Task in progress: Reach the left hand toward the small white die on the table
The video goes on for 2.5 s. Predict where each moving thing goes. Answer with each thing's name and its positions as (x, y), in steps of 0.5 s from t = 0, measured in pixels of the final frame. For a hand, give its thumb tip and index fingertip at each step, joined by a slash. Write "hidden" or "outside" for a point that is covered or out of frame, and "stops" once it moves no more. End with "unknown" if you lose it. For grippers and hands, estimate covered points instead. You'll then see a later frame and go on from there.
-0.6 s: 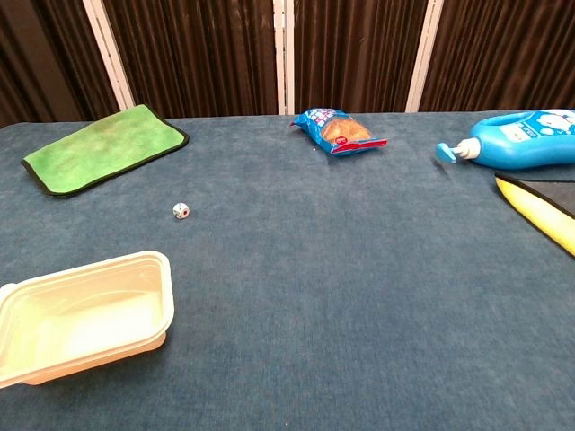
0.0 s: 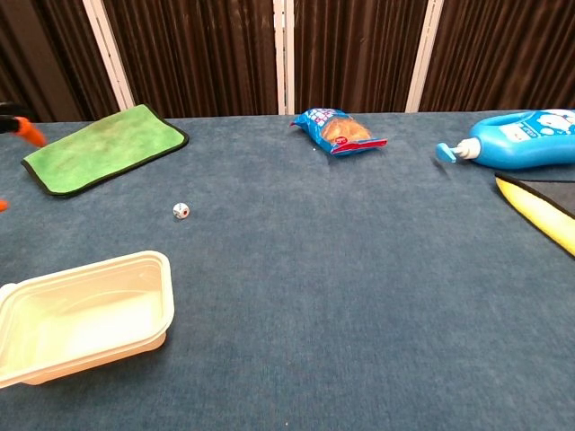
small white die: (181, 211) (181, 211) (181, 211) (181, 211) (182, 201) (175, 171)
left robot hand: (6, 205)/(43, 144) (116, 196)/(141, 166) (175, 214)/(191, 192) (177, 215)/(188, 203) (179, 206)/(188, 196) (171, 176)/(182, 166)

